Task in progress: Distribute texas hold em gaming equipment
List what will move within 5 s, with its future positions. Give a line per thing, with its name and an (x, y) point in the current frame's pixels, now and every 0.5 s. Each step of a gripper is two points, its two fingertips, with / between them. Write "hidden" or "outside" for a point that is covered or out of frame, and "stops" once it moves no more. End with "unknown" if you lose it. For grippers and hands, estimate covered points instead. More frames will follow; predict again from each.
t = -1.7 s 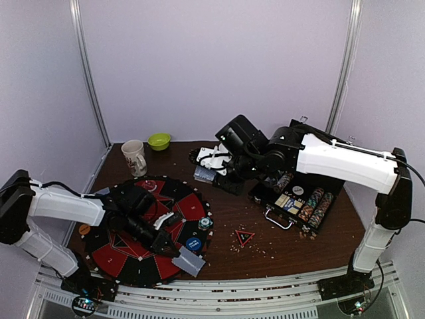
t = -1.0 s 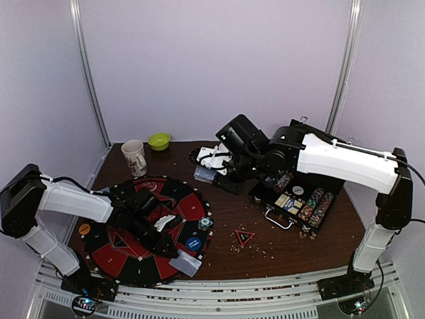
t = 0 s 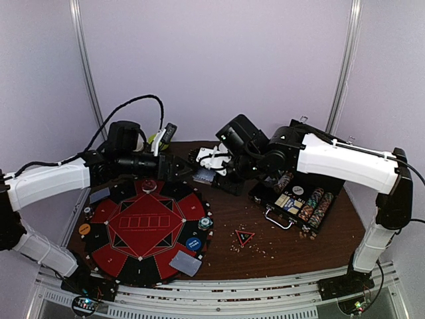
left gripper: (196, 167)/(194, 173) (203, 169)/(201, 175) (207, 170)/(205, 176) (206, 171)/(204, 177) (204, 170)/(202, 176) (204, 170)/(202, 176) (204, 169)/(202, 175) (201, 170)/(199, 175) (197, 170)/(196, 173) stops

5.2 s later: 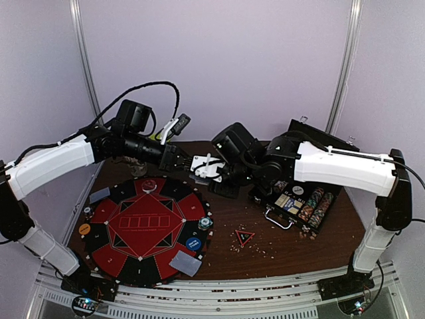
blue-backed playing card: (199, 176) (199, 176) (199, 175) (171, 162) (167, 208) (180, 251) (186, 258) (186, 261) stops
deck of blue-backed cards: (204, 180) (204, 180) (204, 180) (208, 179) (212, 175) (214, 173) (214, 173) (214, 173) (214, 173) (213, 176) (211, 179)
left gripper: (196, 168)/(195, 171) (195, 169)/(194, 171) (194, 170)/(193, 171) (161, 157)/(160, 159) (156, 201)/(155, 203) (170, 242)/(169, 244) (177, 249)/(176, 251) (177, 252)/(175, 255) (179, 245)/(176, 250) (181, 192)/(179, 195) (187, 159)/(185, 161)
right gripper: (208, 179)/(209, 185) (208, 179)/(209, 185) (208, 179)/(209, 185) (212, 178)/(212, 185) (216, 175)/(217, 181) (218, 173)/(218, 179) (218, 173)/(218, 179) (218, 173)/(218, 179) (218, 173)/(218, 179) (217, 176)/(217, 182) (215, 178)/(216, 185)

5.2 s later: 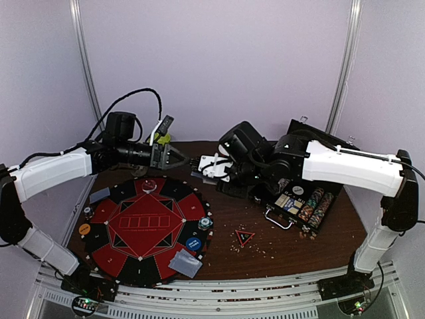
playing card with three pips: (204, 176) (204, 177) (204, 177) (205, 177) (184, 155) hidden hidden hidden (120, 219) stops
deck of blue-backed cards: (211, 179) (211, 180) (211, 180) (211, 180) (215, 179) (217, 177) (217, 176) (217, 174) stops
left gripper: (190, 159)/(189, 161) (196, 163)/(194, 166) (195, 164)/(193, 167) (195, 167)/(194, 169) (172, 145)/(172, 147) (133, 177)/(132, 179) (113, 204)/(112, 206) (114, 220)/(113, 222) (112, 229)/(111, 231) (112, 229)/(108, 231) (113, 227)/(108, 229)
right gripper: (215, 179)/(216, 185) (215, 179)/(216, 186) (215, 179)/(216, 186) (215, 179)/(216, 186) (219, 178)/(220, 185) (221, 177)/(222, 183) (221, 175)/(222, 182) (221, 174)/(222, 180) stops

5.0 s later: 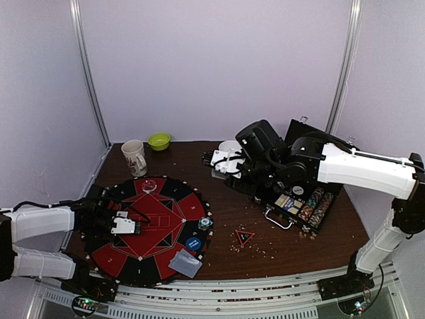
playing card with four black pips: (220, 173) (220, 172) (219, 171) (217, 172) (215, 173) (214, 173) (214, 175) (213, 176) (212, 177) (211, 177) (209, 180)
deck of blue-backed cards: (220, 174) (220, 174) (219, 173) (217, 173) (215, 174) (214, 174) (214, 176) (213, 177) (212, 178) (211, 178) (209, 181)
left gripper: (113, 229)/(108, 231) (114, 210)/(108, 212) (156, 166)/(152, 169) (195, 144)/(195, 148) (207, 152)/(206, 157) (211, 157)/(211, 162) (214, 162)/(213, 168) (213, 166)/(212, 172) (212, 168)/(210, 173) (210, 164)/(208, 170) (209, 169)/(207, 174)
right gripper: (224, 173)/(225, 180) (224, 173)/(225, 180) (223, 172)/(224, 179) (221, 172)/(222, 179) (219, 173)/(220, 180) (218, 173)/(219, 180) (217, 175)/(218, 182) (217, 177)/(217, 183) (216, 177)/(216, 184) stops

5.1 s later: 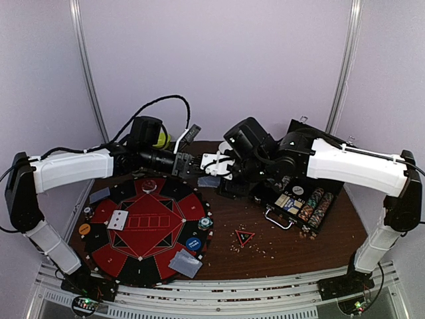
playing card with four black pips: (209, 181) (209, 179) (210, 175) (210, 174) (209, 173) (209, 171) (209, 171) (208, 170) (179, 154) hidden hidden
left gripper: (209, 170)/(207, 175) (209, 169)/(207, 175) (208, 170)/(206, 175) (206, 168)/(205, 172) (204, 166)/(203, 170) (202, 165)/(201, 167) (202, 164)/(200, 166) (198, 162)/(197, 164) (170, 145)/(169, 147) (121, 199)/(120, 201) (125, 215)/(123, 216)

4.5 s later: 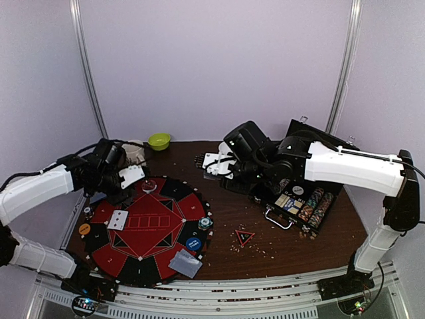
left gripper: (120, 201)/(118, 203) (125, 215)/(123, 217) (130, 230)/(129, 231) (130, 230)/(128, 232) (130, 231)/(127, 232) (130, 231)/(126, 232) (134, 226)/(129, 227) (173, 173)/(171, 175) (195, 147)/(195, 151) (207, 158)/(206, 163) (218, 161)/(216, 166)

